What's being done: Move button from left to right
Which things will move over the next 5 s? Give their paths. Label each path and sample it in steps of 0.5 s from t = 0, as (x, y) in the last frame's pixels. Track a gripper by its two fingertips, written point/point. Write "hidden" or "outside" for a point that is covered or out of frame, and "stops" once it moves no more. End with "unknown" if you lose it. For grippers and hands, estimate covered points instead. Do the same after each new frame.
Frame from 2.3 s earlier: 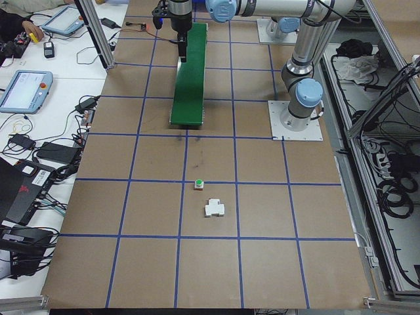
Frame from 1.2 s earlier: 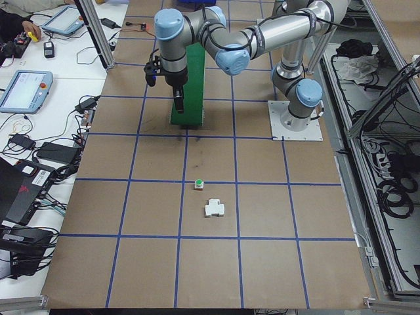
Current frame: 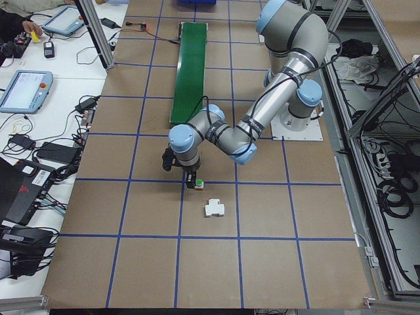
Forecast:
green push button: (199, 184) (199, 184) (199, 184) (199, 184) (199, 184) (194, 163) (188, 136) (184, 116) (182, 109) stops
robot's left gripper: (193, 185)/(196, 165) (196, 192)/(198, 174) (197, 193)/(199, 177) (198, 190)/(200, 181) (199, 188)/(199, 184) (202, 182)/(202, 179) (192, 144)/(193, 141) (184, 113)/(184, 110) (182, 106)/(183, 103) (184, 109)/(184, 106) (185, 113)/(185, 108)

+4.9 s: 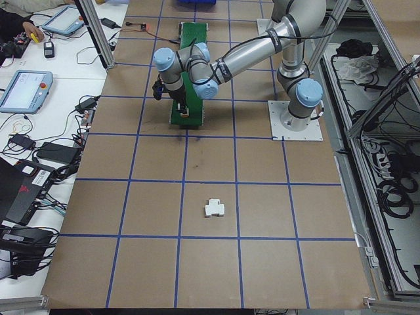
green push button: (184, 112) (185, 106) (186, 100) (187, 93) (188, 84) (189, 76) hidden hidden hidden hidden hidden
robot's left gripper: (185, 113)/(185, 108) (185, 116)/(186, 101) (190, 103)/(188, 89) (199, 85)/(195, 71) (192, 74)/(188, 59) (190, 73)/(186, 59) (191, 73)/(187, 59) (192, 76)/(188, 62) stops
robot's right gripper: outside outside outside (197, 0)/outside (189, 11)/(187, 3) (185, 29)/(184, 24) (184, 42)/(184, 36) (185, 48)/(186, 43) (187, 50)/(188, 47) (191, 50)/(191, 50) (192, 43)/(192, 43)

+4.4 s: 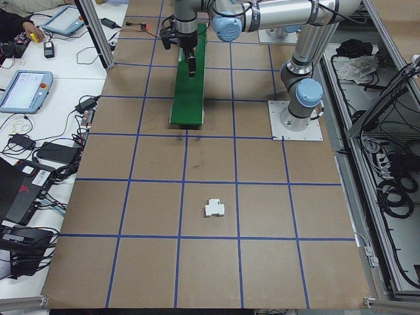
robot's right gripper: (191, 50)/(191, 50) (192, 44)/(192, 44) (186, 23)/(186, 23) outside outside outside outside outside outside outside outside

